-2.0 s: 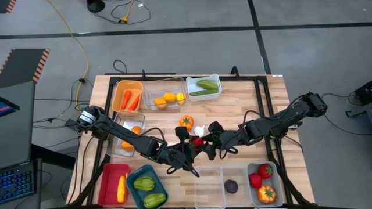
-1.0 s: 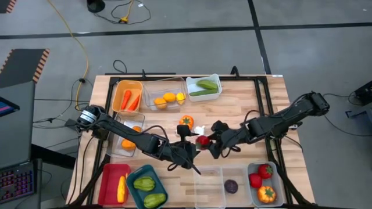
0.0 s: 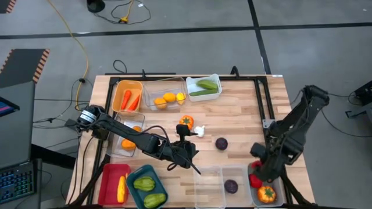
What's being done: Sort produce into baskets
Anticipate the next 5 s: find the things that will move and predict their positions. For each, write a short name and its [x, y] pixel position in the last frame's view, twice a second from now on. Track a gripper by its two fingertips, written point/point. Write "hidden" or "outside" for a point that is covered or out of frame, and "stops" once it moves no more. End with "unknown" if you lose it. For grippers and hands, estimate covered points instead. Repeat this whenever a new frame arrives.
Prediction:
robot's left gripper: [198, 134]/[199, 149] [198, 134]/[199, 149] [198, 133]/[199, 149] [196, 125]/[197, 140] [180, 126]/[182, 140] [176, 123]/[180, 136] [177, 124]/[183, 136] [176, 125]/[181, 134] [177, 128]/[180, 134] [178, 132]/[180, 136] [185, 143]/[186, 148]
robot's right gripper: [257, 171]/[263, 162] [262, 177]/[268, 167] [261, 179]/[269, 165] [259, 174]/[268, 162] [242, 158]/[248, 145] [228, 158]/[234, 144] [222, 155]/[229, 142] stops

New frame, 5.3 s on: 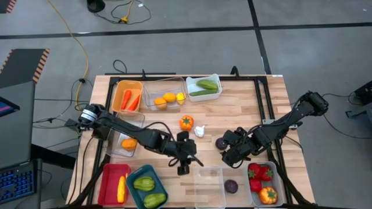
robot's left gripper: [196, 153]/[196, 159] [200, 157]/[201, 163] [203, 169]/[204, 175] [202, 170]/[202, 178] [202, 165]/[201, 176] [194, 148]/[195, 159] [178, 135]/[179, 146] [178, 142]/[179, 152] stops
robot's right gripper: [220, 153]/[227, 140] [220, 153]/[227, 141] [219, 153]/[227, 141] [219, 153]/[227, 140] [219, 153]/[227, 140] [219, 153]/[227, 140] [218, 151]/[226, 139] [218, 143]/[227, 132] [219, 146]/[228, 135] [219, 148]/[225, 140] [219, 159]/[224, 149]

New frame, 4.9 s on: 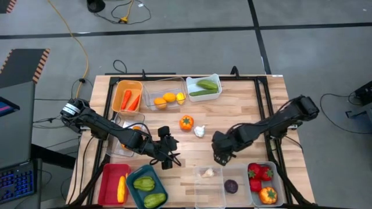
white garlic bulb: [199, 131] [199, 131] [199, 131] [199, 131] [199, 131] hidden hidden [205, 149] [207, 159] [210, 176] [212, 194]
robot's right gripper: [218, 155]/[224, 145] [233, 180]/[237, 168] [235, 185]/[240, 171] [216, 169]/[221, 155] [198, 146]/[203, 132] [195, 135]/[201, 123] [197, 134]/[201, 126] [199, 139]/[202, 133] [209, 172]/[209, 164] [214, 182]/[212, 172] [213, 181]/[210, 168]

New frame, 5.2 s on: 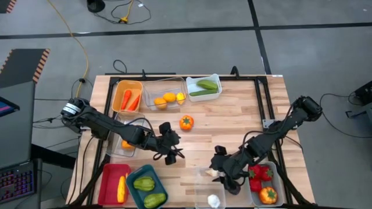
orange heirloom tomato: [186, 122] [186, 122] [186, 122] [186, 122] [186, 122] [186, 122] [186, 122] [186, 122] [186, 122] [192, 125] [205, 132]
robot's left gripper: [181, 138]/[183, 148] [180, 134]/[183, 148] [180, 133]/[182, 149] [183, 131]/[188, 146] [181, 116]/[190, 125] [180, 116]/[190, 125] [183, 116]/[193, 126] [182, 118]/[192, 127] [183, 119]/[192, 127] [188, 121]/[194, 130] [205, 127]/[208, 140]
robot's right gripper: [213, 182]/[210, 167] [213, 181]/[210, 167] [213, 181]/[210, 167] [214, 172]/[212, 159] [214, 146]/[217, 133] [212, 138]/[216, 127] [212, 138]/[216, 127] [213, 138]/[217, 127] [213, 138]/[217, 127] [225, 134]/[229, 124] [221, 130]/[227, 125]

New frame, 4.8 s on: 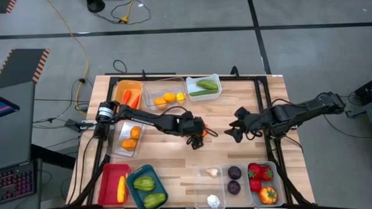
orange heirloom tomato: [200, 129] [213, 136] [213, 139] [214, 145] [214, 143] [214, 143] [214, 142] [214, 141] [214, 138] [214, 135] [213, 134]
robot's left gripper: [199, 125]/[203, 136] [211, 129]/[214, 143] [212, 130]/[214, 144] [213, 134]/[214, 148] [214, 133]/[215, 147] [214, 133]/[215, 147] [214, 133]/[215, 147] [215, 128]/[216, 142] stops
robot's right gripper: [224, 132]/[229, 125] [216, 133]/[220, 129] [213, 140]/[216, 136] [215, 145]/[218, 141] [215, 143]/[218, 140] [215, 144]/[218, 139] [215, 144]/[218, 138] [214, 144]/[218, 139] [212, 144]/[215, 140] stops

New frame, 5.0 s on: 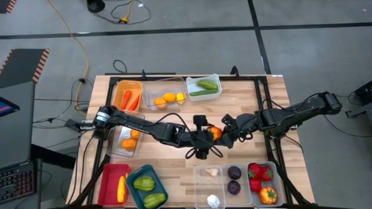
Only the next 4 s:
orange heirloom tomato: [213, 134] [220, 135] [233, 153] [240, 160] [252, 170] [267, 179] [269, 182] stops
robot's left gripper: [214, 126]/[214, 143] [197, 122]/[197, 139] [163, 120]/[165, 139] [145, 114]/[146, 131] [141, 110]/[142, 126] stops
robot's right gripper: [211, 143]/[214, 139] [219, 144]/[221, 139] [235, 163]/[234, 155] [240, 169]/[239, 161] [255, 180]/[258, 175] [272, 191]/[278, 185] [273, 193]/[280, 186] [273, 195]/[280, 187] [264, 185]/[268, 179]

